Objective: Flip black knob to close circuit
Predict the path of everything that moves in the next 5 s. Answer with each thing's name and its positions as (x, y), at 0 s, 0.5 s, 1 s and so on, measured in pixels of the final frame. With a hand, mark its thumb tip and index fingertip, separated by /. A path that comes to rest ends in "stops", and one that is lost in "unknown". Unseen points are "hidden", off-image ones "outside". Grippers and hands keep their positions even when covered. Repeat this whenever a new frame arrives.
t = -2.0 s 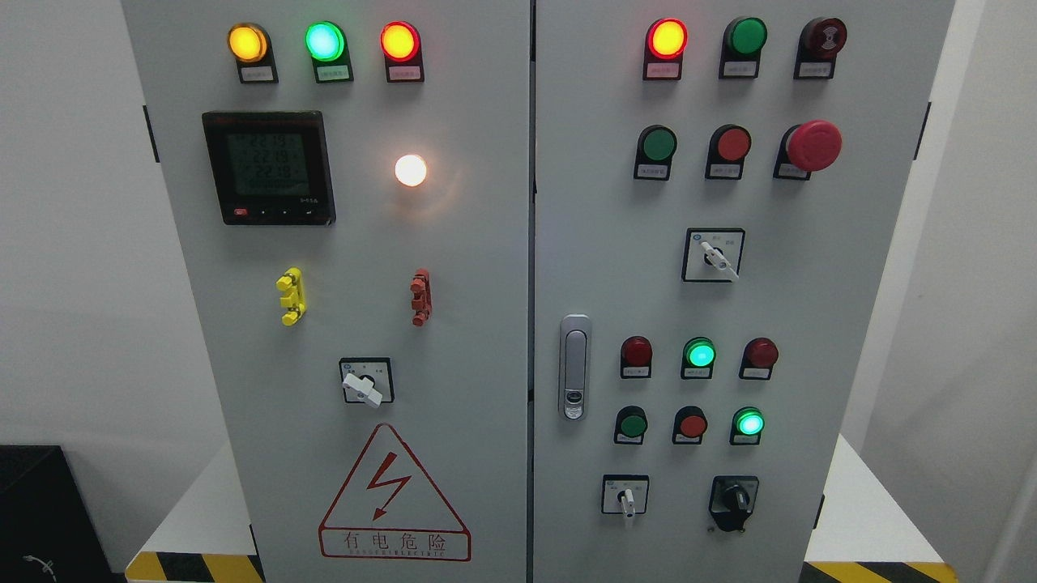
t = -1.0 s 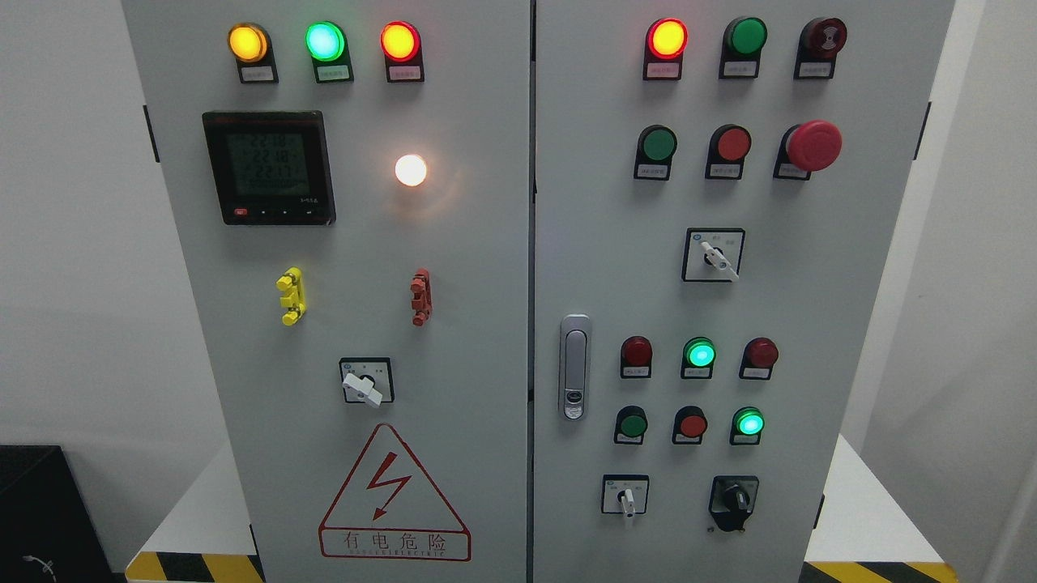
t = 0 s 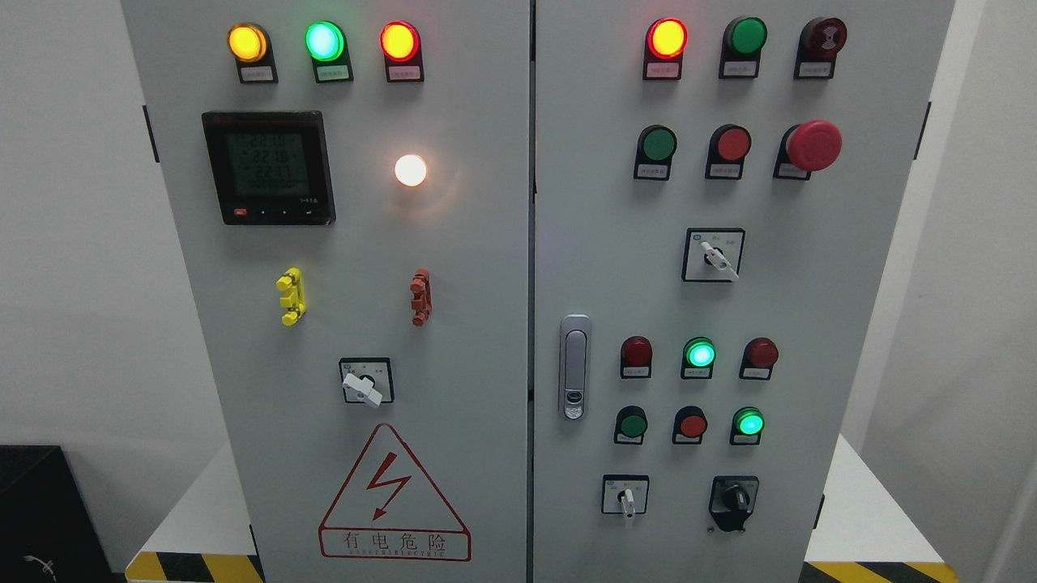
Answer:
robot hand: outside outside outside outside outside outside outside (729, 578)/(787, 578) (732, 570)/(789, 577) (731, 549)/(787, 572) (728, 536)/(784, 564)

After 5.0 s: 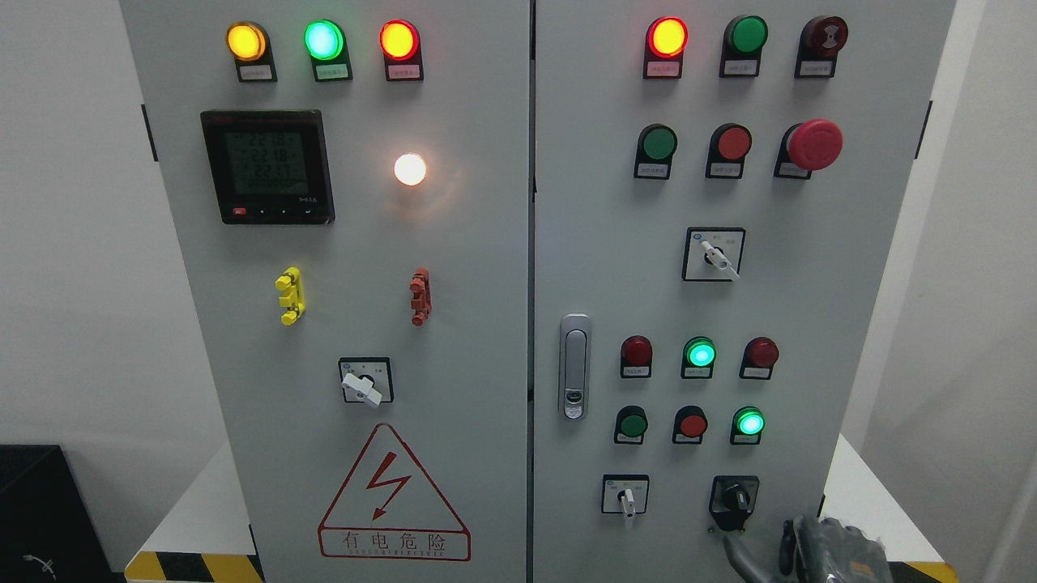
robot hand: (728, 536)/(784, 564) (725, 529)/(783, 556) (723, 521)/(783, 549) (723, 520)/(786, 548) (723, 518)/(788, 547) (723, 517)/(789, 546) (723, 517)/(791, 546) (728, 521)/(794, 548) (736, 525)/(801, 548) stops

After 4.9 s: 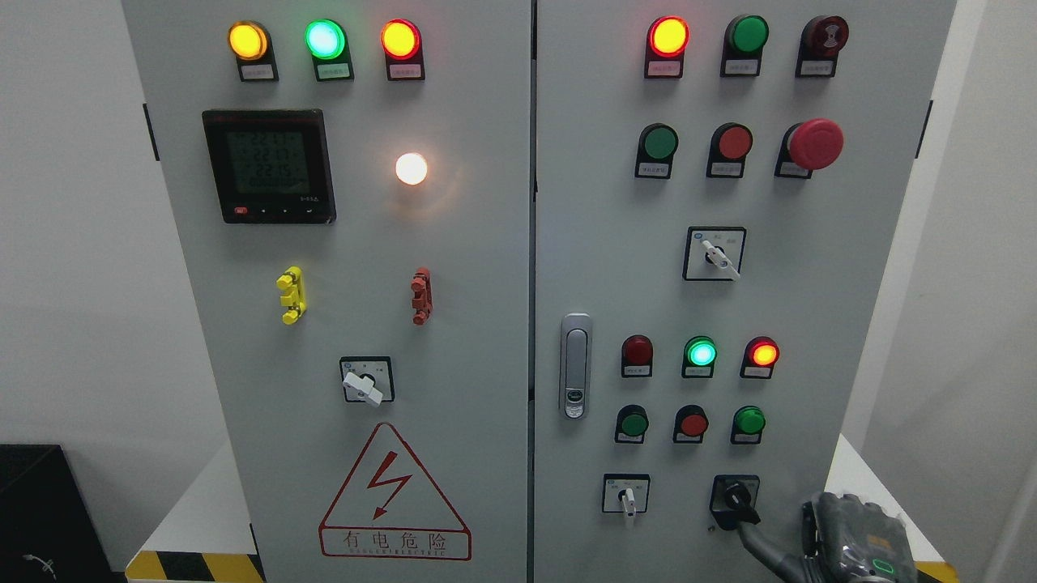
robot hand: (742, 525)/(809, 547) (742, 525)/(807, 547) (734, 524)/(797, 547) (726, 523)/(787, 546) (716, 530)/(776, 552) (704, 542)/(765, 563) (693, 568)/(750, 580) outside outside outside outside

